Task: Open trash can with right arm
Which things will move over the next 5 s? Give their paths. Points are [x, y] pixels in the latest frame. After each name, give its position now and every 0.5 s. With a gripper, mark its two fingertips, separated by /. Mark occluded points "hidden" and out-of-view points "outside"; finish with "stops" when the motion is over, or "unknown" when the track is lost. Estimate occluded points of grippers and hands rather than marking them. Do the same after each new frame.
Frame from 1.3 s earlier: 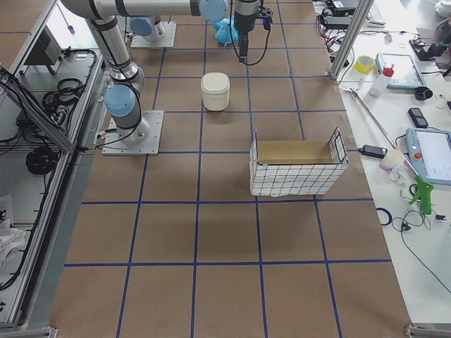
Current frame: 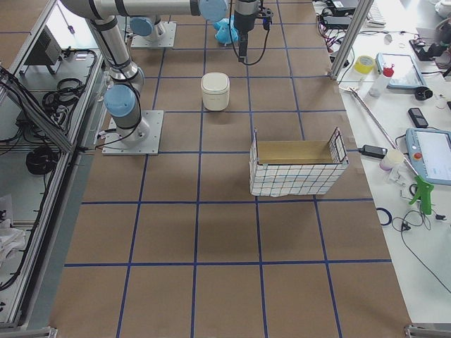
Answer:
robot gripper: [241, 61]/[244, 61] [241, 60]/[243, 60] [240, 60]/[243, 60] [239, 61]/[242, 61] [238, 62]/[241, 62] [238, 63]/[241, 63] [237, 63]/[240, 63] [236, 64]/[239, 64] [231, 67]/[233, 67] [225, 73]/[228, 73] [219, 78]/[222, 79]

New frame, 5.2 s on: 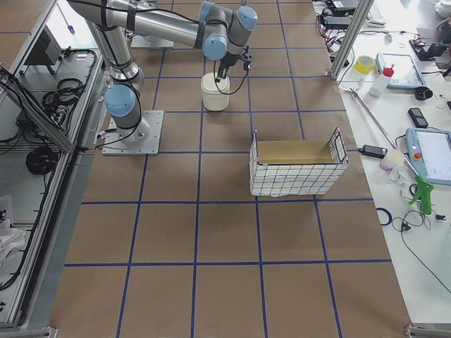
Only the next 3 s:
robot gripper: [216, 81]/[219, 82] [215, 84]/[218, 85] [214, 87]/[217, 88] [220, 83]/[223, 84] [230, 77]/[233, 77] [239, 70]/[242, 70] [242, 64]/[245, 64]

